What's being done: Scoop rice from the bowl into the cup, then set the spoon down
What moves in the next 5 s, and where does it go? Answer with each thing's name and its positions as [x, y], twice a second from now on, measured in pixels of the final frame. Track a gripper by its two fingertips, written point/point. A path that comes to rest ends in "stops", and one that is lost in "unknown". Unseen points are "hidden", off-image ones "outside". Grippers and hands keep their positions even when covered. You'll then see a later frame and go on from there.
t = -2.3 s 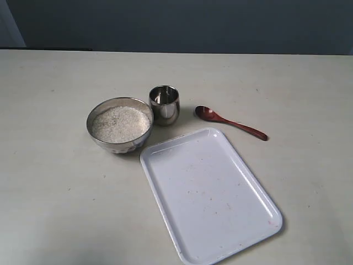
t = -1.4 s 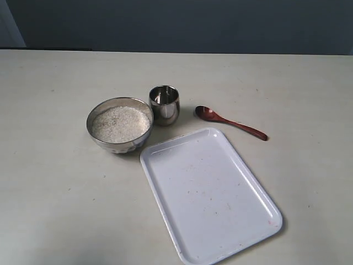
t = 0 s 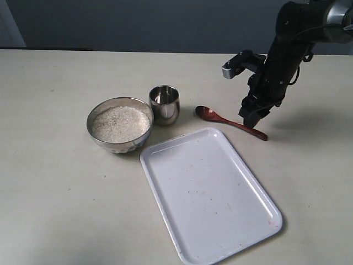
dark red wooden spoon: [231, 123] [231, 123] [231, 123] [231, 123] [237, 110] [243, 98] [235, 73] [184, 61] [153, 76] [142, 96] [140, 96]
robot's right gripper: [246, 128]/[257, 118] [248, 136]/[259, 125] [245, 140]/[255, 129] [246, 142]/[252, 134] [252, 145]/[256, 140] [260, 121]/[264, 116] [256, 92]/[261, 86] [217, 72]/[218, 62] [180, 90]/[177, 81] [169, 85]/[163, 77] [168, 89]/[162, 82]

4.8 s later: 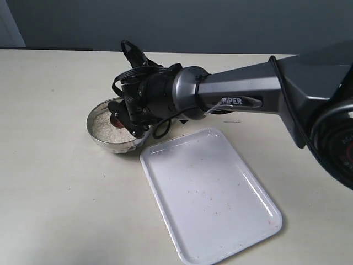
dark red wooden spoon: [140, 97] [140, 96] [139, 95] [141, 98] [144, 103] [146, 110] [146, 118] [153, 113] [169, 101] [189, 88] [192, 75]
robot's right gripper: [168, 86]/[163, 79] [169, 77]/[163, 71] [163, 76]/[156, 70] [162, 85]/[155, 80] [168, 92]/[162, 87] [166, 97]/[161, 89] [175, 109]/[172, 101] [182, 109]/[179, 101] [196, 105]/[194, 96] [214, 94]/[213, 86] [218, 79]/[217, 71]

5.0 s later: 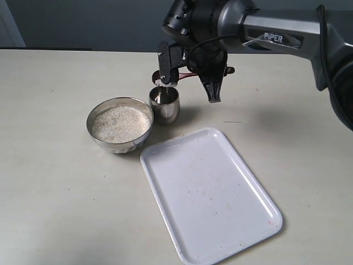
dark red wooden spoon: [192, 75] [195, 74] [195, 72] [194, 69] [192, 66] [191, 63] [191, 62] [189, 63] [187, 63] [190, 62] [195, 63]
robot's right gripper: [218, 79]/[217, 71] [223, 78]/[222, 70] [221, 75]/[220, 66] [221, 71]/[219, 62] [222, 68]/[221, 59] [221, 65]/[220, 56] [221, 63]/[221, 54] [218, 65]/[218, 56] [218, 65]/[218, 56] [222, 65]/[222, 55] [221, 69]/[222, 60]

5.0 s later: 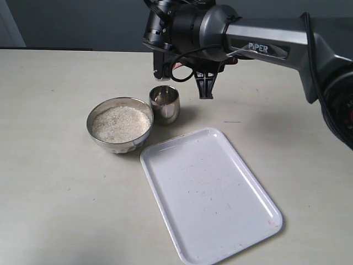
dark red wooden spoon: [195, 63] [195, 63] [191, 71] [188, 79] [170, 92] [158, 107] [188, 137] [193, 168] [194, 185] [190, 190] [190, 190]
robot's right gripper: [221, 69]/[222, 60] [222, 68]/[222, 59] [224, 62]/[224, 53] [210, 93]/[213, 85] [185, 112]/[190, 105] [168, 124]/[174, 118] [209, 174]/[216, 166] [201, 192]/[209, 187] [199, 216]/[216, 208] [211, 184]/[217, 181] [273, 33]/[273, 33]

